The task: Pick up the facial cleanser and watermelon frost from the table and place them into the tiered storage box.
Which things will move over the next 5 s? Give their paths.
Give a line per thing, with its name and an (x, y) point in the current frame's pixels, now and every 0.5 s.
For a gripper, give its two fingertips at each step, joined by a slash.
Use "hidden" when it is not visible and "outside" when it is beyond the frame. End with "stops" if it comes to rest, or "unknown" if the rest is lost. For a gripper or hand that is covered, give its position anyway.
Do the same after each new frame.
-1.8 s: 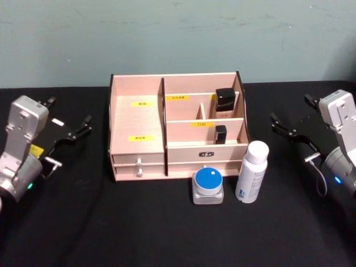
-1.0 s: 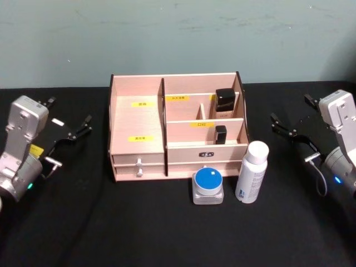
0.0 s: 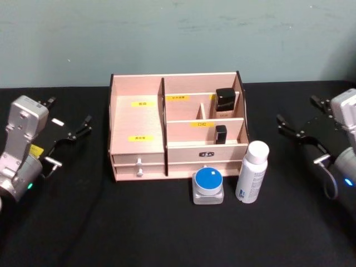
robot's right gripper: (281, 118)/(313, 100) (297, 120)/(332, 100) (289, 159)/(323, 133) (275, 188)/(305, 164) (259, 188)/(287, 164) (250, 183)/(277, 160) (242, 178)/(268, 156) (239, 177)/(265, 155) (237, 176)/(263, 154) (241, 172)/(259, 156) (242, 171)/(258, 157)

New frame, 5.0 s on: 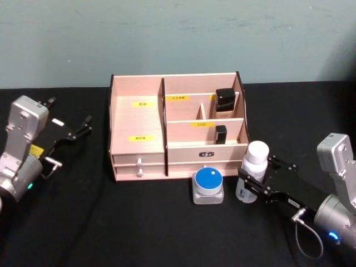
white cleanser bottle: (252, 172) (245, 150) (233, 126) (205, 95) (193, 85) (190, 85) (189, 94) (191, 102) (187, 104) stops
robot's right gripper: (242, 171)/(258, 157) (244, 162)/(259, 147) (223, 126)/(240, 109) (193, 93)/(210, 78) (182, 84)/(199, 70) (178, 82)/(195, 69) (179, 92)/(195, 80) (181, 102)/(196, 91) (181, 104)/(196, 92) (178, 102)/(204, 81) (182, 85)/(210, 63)

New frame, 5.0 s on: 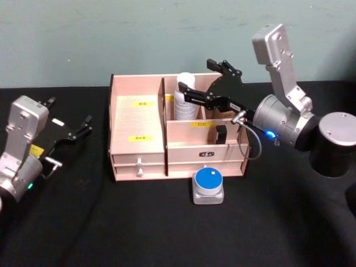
robot's right gripper: (182, 85)/(210, 63) (196, 93)/(224, 68) (219, 152)/(247, 127) (224, 191)/(250, 168) (214, 197)/(240, 176) (203, 196)/(228, 173) (197, 196)/(222, 172) (197, 194)/(222, 170) (196, 192)/(221, 168) (197, 189)/(218, 170) (199, 188)/(217, 171)

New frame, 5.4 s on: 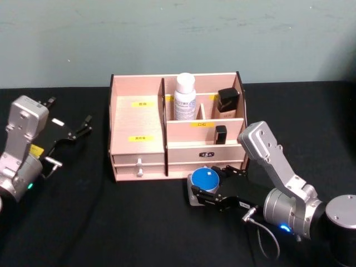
clear jar with blue lid: (204, 187) (180, 173) (155, 149) (144, 130) (141, 123) (139, 120) (140, 123) stops
robot's right gripper: (196, 188)/(214, 171) (173, 176)/(191, 157) (143, 147)/(162, 127) (135, 130)/(154, 111) (134, 119)/(153, 102) (130, 120)/(148, 103) (132, 123)/(150, 106) (129, 125)/(153, 104) (130, 105)/(158, 82) (179, 61)/(215, 39) (264, 68)/(306, 58)

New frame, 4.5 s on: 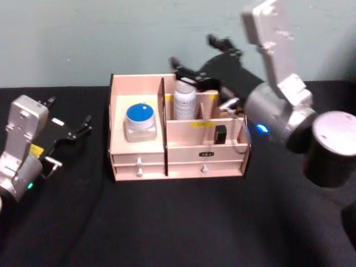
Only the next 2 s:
robot's right gripper: (179, 61)/(215, 39) (264, 68)/(306, 58) (269, 106)/(307, 98) (264, 121)/(300, 112) (264, 119)/(300, 111)

